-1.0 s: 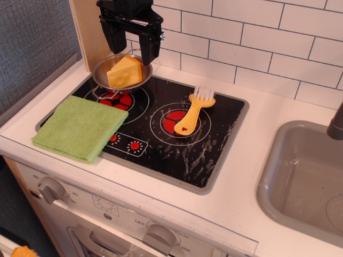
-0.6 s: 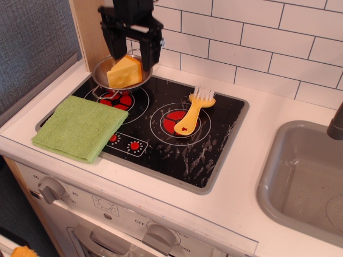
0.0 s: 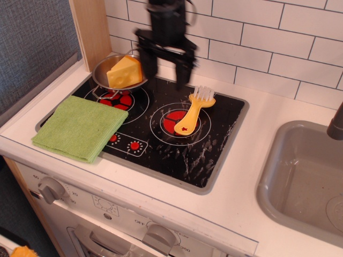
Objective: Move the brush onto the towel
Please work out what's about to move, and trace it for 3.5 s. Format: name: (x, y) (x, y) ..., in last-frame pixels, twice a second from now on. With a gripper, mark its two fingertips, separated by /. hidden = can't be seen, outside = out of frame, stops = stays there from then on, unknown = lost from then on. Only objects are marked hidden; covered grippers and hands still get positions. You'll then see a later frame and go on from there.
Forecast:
yellow brush: (193, 111) (195, 112) (202, 116) (185, 106) (121, 91) (67, 107) (72, 122) (72, 124)
black robot gripper: (150, 77)/(181, 89) (187, 100)/(219, 111) (196, 105)/(223, 120) (179, 94)/(208, 107) (117, 78)/(148, 90) (59, 93)/(91, 101) (52, 99)/(89, 107) (65, 90)/(100, 99)

